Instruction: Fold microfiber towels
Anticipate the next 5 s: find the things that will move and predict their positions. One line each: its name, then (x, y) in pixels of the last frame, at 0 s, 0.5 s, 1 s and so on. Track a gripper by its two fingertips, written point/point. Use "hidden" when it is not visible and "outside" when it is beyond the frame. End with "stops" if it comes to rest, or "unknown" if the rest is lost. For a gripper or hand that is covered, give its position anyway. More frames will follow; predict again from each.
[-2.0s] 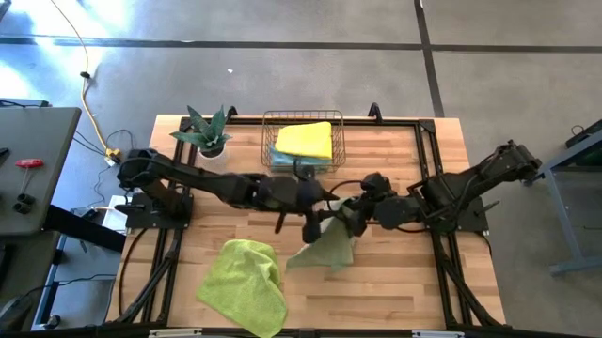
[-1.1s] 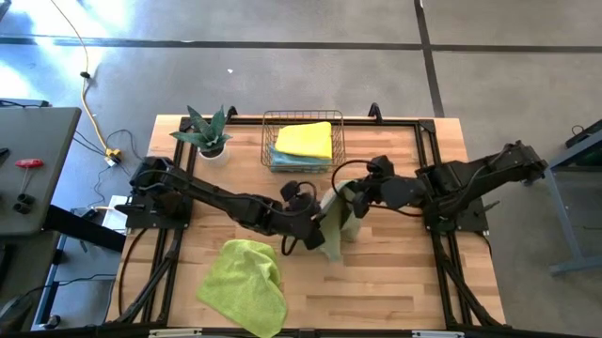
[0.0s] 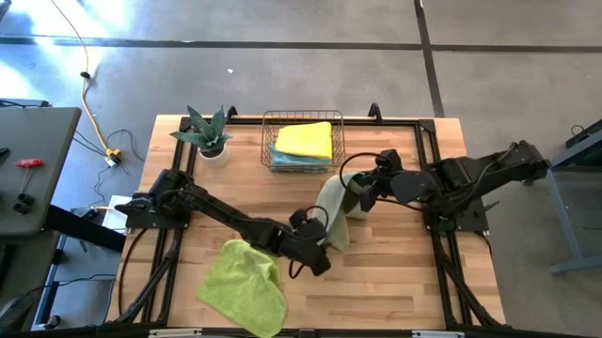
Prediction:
pale green towel: (339, 208) (339, 211) (340, 214) (340, 214) (340, 215) (339, 215) (334, 219) (321, 222) (313, 217) (318, 206) (316, 212)
robot's left gripper: (325, 233)/(330, 243) (335, 199)/(343, 208) (339, 188)/(348, 197) (321, 195)/(329, 203) (319, 212)/(326, 220) (306, 225)/(310, 230) (305, 233)/(305, 233) (294, 214)/(294, 214) (287, 202)/(287, 202) (281, 201)/(281, 201) (272, 184)/(272, 184)
robot's right gripper: (351, 175)/(351, 175) (348, 181)/(348, 181) (348, 183)/(348, 183) (348, 185)/(348, 185) (347, 185)/(347, 185) (348, 185)/(348, 185) (351, 193)/(351, 193) (344, 200)/(344, 200) (348, 189)/(348, 189) (360, 186)/(360, 186) (362, 184)/(362, 184)

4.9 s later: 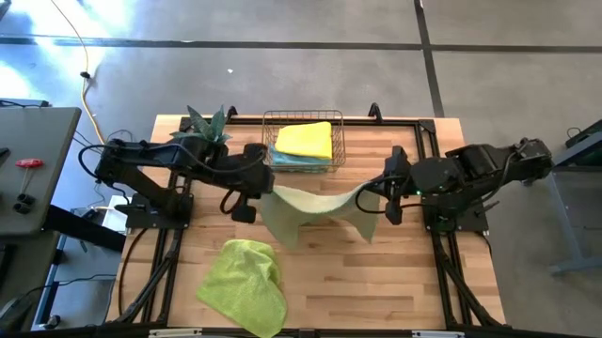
pale green towel: (316, 210) (318, 219) (320, 227) (323, 236) (327, 246) (332, 237) stops
robot's left gripper: (272, 190)/(272, 190) (271, 148)/(271, 148) (281, 186)/(281, 186) (284, 261)/(284, 261) (284, 282)/(284, 282) (291, 240)/(291, 240) (295, 220)/(295, 220) (294, 215)/(294, 216) (288, 201)/(289, 206) (286, 227)/(286, 233) (272, 227)/(273, 233)
robot's right gripper: (362, 187)/(362, 187) (364, 166)/(364, 166) (368, 191)/(368, 191) (370, 254)/(370, 254) (380, 270)/(380, 270) (383, 236)/(383, 236) (379, 219)/(379, 219) (374, 215)/(376, 214) (378, 221)/(386, 215) (385, 240)/(393, 236) (388, 253)/(395, 250)

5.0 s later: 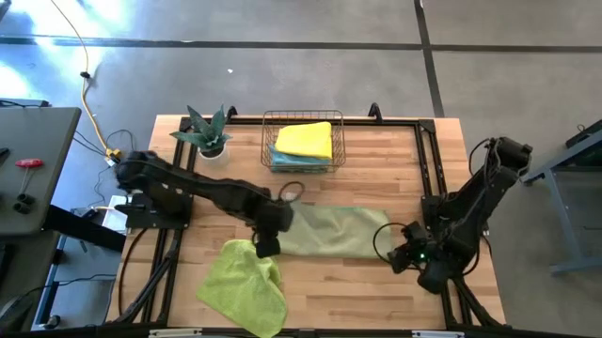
robot's left gripper: (272, 227)/(273, 233) (291, 231)/(292, 237) (295, 227)/(296, 233) (287, 232)/(288, 237) (277, 228)/(278, 234) (277, 228)/(278, 233) (274, 230)/(274, 235) (273, 231)/(274, 236) (274, 231)/(274, 236) (274, 231)/(275, 237) (290, 234)/(290, 240)
robot's right gripper: (388, 253)/(395, 250) (373, 262)/(381, 261) (370, 263)/(378, 264) (376, 269)/(386, 270) (364, 252)/(373, 254) (360, 259)/(369, 261) (366, 245)/(375, 246) (364, 231)/(373, 233) (358, 236)/(367, 236) (363, 236)/(364, 236) (379, 225)/(379, 225)

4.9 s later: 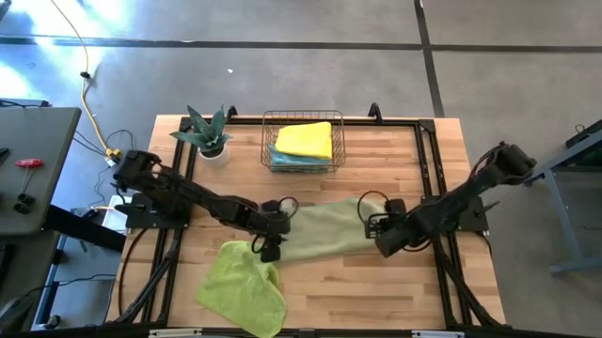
pale green towel: (330, 230) (316, 232) (310, 232) (304, 233) (301, 234) (302, 234) (305, 235) stops
robot's left gripper: (285, 234)/(285, 240) (289, 225)/(289, 231) (277, 213)/(277, 219) (275, 212)/(275, 218) (274, 211)/(274, 217) (275, 217)/(276, 223) (286, 232)/(287, 238) (287, 237)/(287, 242) stops
robot's right gripper: (380, 227)/(380, 227) (341, 217)/(341, 217) (304, 225)/(304, 225) (284, 240)/(284, 240) (283, 252)/(288, 249) (315, 226)/(323, 220) (327, 230)/(333, 229) (327, 226)/(336, 225) (327, 226)/(337, 222) (319, 232)/(328, 228) (322, 229)/(323, 228)

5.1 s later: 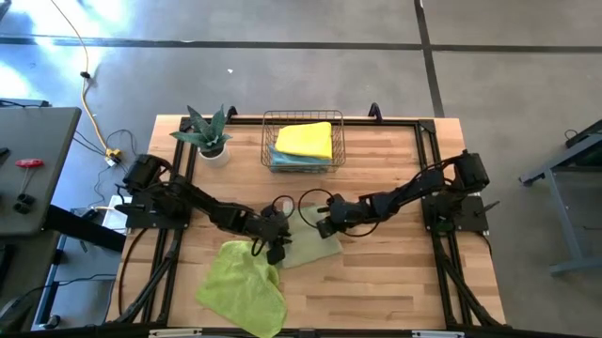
pale green towel: (309, 236) (305, 218) (293, 171) (292, 155) (294, 147) (296, 140) stops
lime green towel: (245, 286) (245, 286) (245, 286) (245, 286) (245, 286) (245, 286) (245, 286) (245, 286) (245, 286) (247, 284) (255, 277)
robot's left gripper: (290, 237)/(291, 242) (290, 223)/(290, 228) (265, 190)/(265, 197) (260, 181)/(261, 187) (258, 171)/(260, 177) (258, 165)/(260, 171) (258, 164)/(260, 170) (265, 200)/(266, 205) (249, 256)/(249, 261) (242, 269)/(241, 275) (274, 235)/(275, 241)
robot's right gripper: (321, 229)/(321, 228) (308, 219)/(308, 219) (289, 164)/(289, 164) (283, 121)/(283, 121) (280, 113)/(280, 113) (311, 134)/(311, 134) (313, 134)/(319, 131) (326, 132)/(332, 126) (330, 170)/(337, 161) (338, 187)/(346, 179) (339, 194)/(347, 186)

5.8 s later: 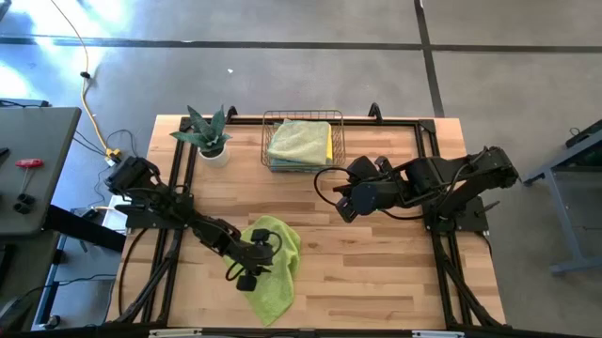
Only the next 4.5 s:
lime green towel: (266, 267) (275, 250) (283, 234) stops
robot's left gripper: (270, 265)/(269, 271) (287, 240)/(287, 245) (303, 235)/(302, 241) (241, 255)/(237, 260) (240, 254)/(237, 262) (246, 249)/(238, 261) (251, 243)/(242, 254) (255, 233)/(248, 245) stops
robot's right gripper: (339, 189)/(347, 181) (339, 189)/(347, 181) (338, 193)/(345, 184) (324, 230)/(329, 220) (301, 276)/(305, 265) (299, 281)/(303, 270) (300, 291)/(303, 280) (306, 288)/(309, 277) (305, 283)/(308, 272) (304, 273)/(306, 269)

